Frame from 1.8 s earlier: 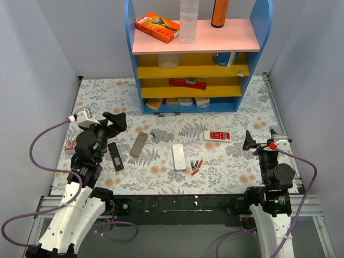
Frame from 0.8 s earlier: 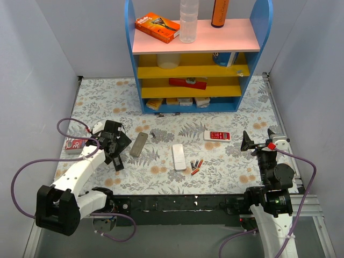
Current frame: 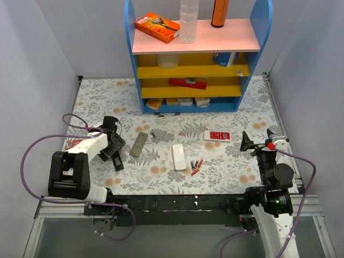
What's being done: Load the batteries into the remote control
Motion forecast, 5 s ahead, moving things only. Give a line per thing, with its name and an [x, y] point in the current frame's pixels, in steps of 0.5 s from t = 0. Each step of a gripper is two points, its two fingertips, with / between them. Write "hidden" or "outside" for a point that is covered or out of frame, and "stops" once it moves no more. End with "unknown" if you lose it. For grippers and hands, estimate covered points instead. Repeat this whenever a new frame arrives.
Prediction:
black remote control: [116, 156] [116, 156] [131, 150] [146, 144] [174, 151] [184, 154] [190, 148] [193, 140] [190, 133] [189, 131] [187, 132]
black battery cover: [118, 164] [118, 164] hidden hidden hidden hidden hidden hidden [205, 136] stops
robot's left gripper: [108, 158]/[119, 148] [111, 157]/[119, 151] [114, 154]/[121, 149] [137, 138]/[145, 136] [177, 148]/[183, 152] [185, 151]/[190, 158] [184, 149]/[189, 158] [159, 129]/[179, 136] [153, 132]/[161, 128] [171, 128]/[175, 126] [178, 127]/[181, 126]
robot's right gripper: [245, 131]/[267, 129] [245, 130]/[267, 129] [236, 133]/[258, 126] [210, 139]/[222, 131] [198, 144]/[205, 143] [190, 146]/[195, 146] [190, 148]/[190, 148] [194, 139]/[194, 138] [198, 131]/[198, 131] [199, 130]/[198, 130] [196, 132]/[196, 132]

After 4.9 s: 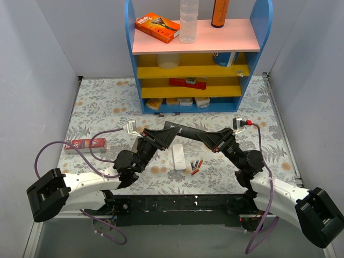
black remote control: [188, 132] [186, 133] [185, 134] [184, 136] [183, 138] [182, 138] [184, 137] [186, 136] [186, 136] [183, 138] [181, 138]
black battery cover: [203, 137] [201, 137] [199, 138] [196, 143] [193, 148] [192, 149] [193, 147] [193, 147] [192, 147] [191, 149] [189, 150]
robot's left gripper: [177, 127]/[179, 126] [180, 126]/[181, 127] [175, 124]/[176, 124] [172, 120]/[174, 120] [176, 128]/[179, 128] [178, 128]/[181, 128] [177, 128]/[183, 127] [175, 130]/[186, 129] [182, 129]/[187, 128] [180, 130]/[182, 130] [179, 131]/[181, 131]
robot's right gripper: [197, 131]/[196, 131] [196, 133]/[196, 133] [196, 136]/[195, 134] [189, 129]/[201, 116] [182, 144]/[189, 127] [179, 147]/[185, 131] [182, 143]/[185, 137] [183, 144]/[187, 137] [182, 144]/[187, 138] [181, 146]/[187, 138] [178, 145]/[184, 136]

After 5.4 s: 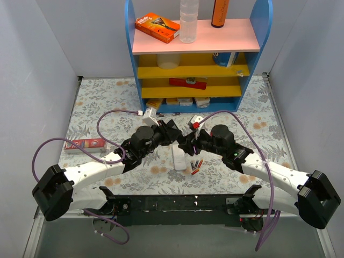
black remote control: [181, 138] [179, 137] [178, 135] [174, 133] [167, 133] [160, 133] [160, 135] [160, 136] [157, 137] [152, 135] [151, 134]
black battery cover: [189, 149] [188, 148] [188, 146] [193, 147] [204, 151] [216, 154] [216, 155] stops
robot's left gripper: [178, 130]/[180, 130] [175, 128]/[177, 128] [174, 126]/[176, 125] [157, 114]/[159, 112] [156, 117]/[157, 116] [160, 127]/[161, 127] [163, 135]/[165, 135] [163, 135]/[165, 135] [158, 132]/[161, 133] [153, 130]/[156, 130] [152, 129]/[154, 130]
robot's right gripper: [178, 145]/[183, 138] [177, 144]/[182, 137] [178, 142]/[182, 135] [185, 155]/[189, 148] [194, 150]/[200, 145] [212, 151]/[220, 150] [212, 153]/[221, 152] [208, 152]/[222, 149] [204, 158]/[212, 156] [199, 160]/[205, 158] [192, 158]/[195, 157]

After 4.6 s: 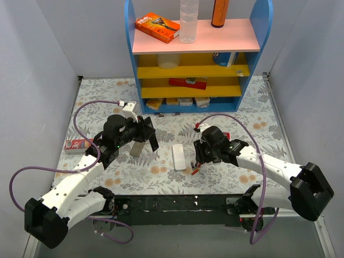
black remote control: [151, 134] [150, 134] [150, 135] [151, 135] [156, 134] [161, 133] [162, 133] stops
black battery: [192, 165] [192, 165] [192, 165] [191, 163] [186, 153] [180, 142] [175, 142] [170, 142] stops
robot's left gripper: [152, 129]/[155, 130] [151, 129]/[154, 129] [151, 130]/[153, 130] [151, 130]/[153, 130] [153, 128]/[155, 128] [162, 128]/[163, 128] [165, 128]/[166, 128] stops
robot's right gripper: [196, 159]/[202, 157] [192, 159]/[195, 158] [190, 163]/[193, 162] [190, 162]/[191, 162] [186, 147]/[187, 147] [178, 138]/[179, 138] [171, 137]/[171, 136] [169, 139]/[169, 139] [169, 141]/[169, 140] stops

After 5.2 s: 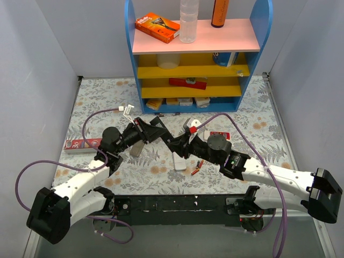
black remote control: [164, 134] [165, 137] [167, 140] [168, 142] [168, 143] [167, 144] [167, 144] [165, 139] [160, 138] [153, 138] [146, 135]
black battery: [169, 143] [170, 145] [173, 151] [174, 153] hidden hidden hidden [181, 180] [178, 182] stops
robot's left gripper: [167, 129]/[167, 129] [168, 132]/[168, 132] [169, 135]/[170, 135] [170, 137]/[171, 137] [171, 137]/[172, 138] [171, 139]/[172, 139] [171, 139]/[171, 139] [169, 135]/[170, 135] [163, 133]/[164, 133] [153, 132]/[155, 132] [146, 129]/[149, 129]
robot's right gripper: [168, 143]/[170, 140] [167, 146]/[172, 139] [170, 146]/[179, 132] [171, 154]/[175, 133] [171, 158]/[170, 150] [170, 155]/[169, 150] [168, 153]/[168, 152] [166, 155]/[166, 155] [171, 158]/[172, 146] [181, 156]/[193, 143] [187, 158]/[197, 152]

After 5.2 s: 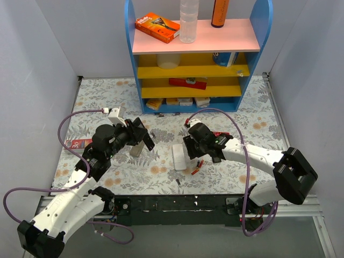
black remote control: [144, 134] [142, 134] [142, 134] [143, 134] [149, 136] [154, 138] [159, 139] stops
black battery: [198, 163] [198, 163] [198, 163] [196, 163] [187, 156] [178, 149] [170, 143] [168, 144] [166, 144] stops
red battery: [201, 164] [201, 164] [202, 164] [205, 165] [206, 166] [208, 166] stops
robot's left gripper: [144, 129]/[146, 129] [143, 129]/[145, 129] [142, 129]/[145, 129] [143, 129]/[145, 129] [149, 133]/[151, 133] [156, 132]/[157, 132] [159, 133]/[160, 133] stops
robot's right gripper: [189, 154]/[198, 150] [194, 159]/[200, 158] [196, 161]/[199, 160] [196, 161]/[197, 161] [190, 148]/[190, 148] [180, 135]/[180, 135] [168, 140]/[168, 140] [166, 142]/[166, 142] [165, 143]/[165, 143] stops

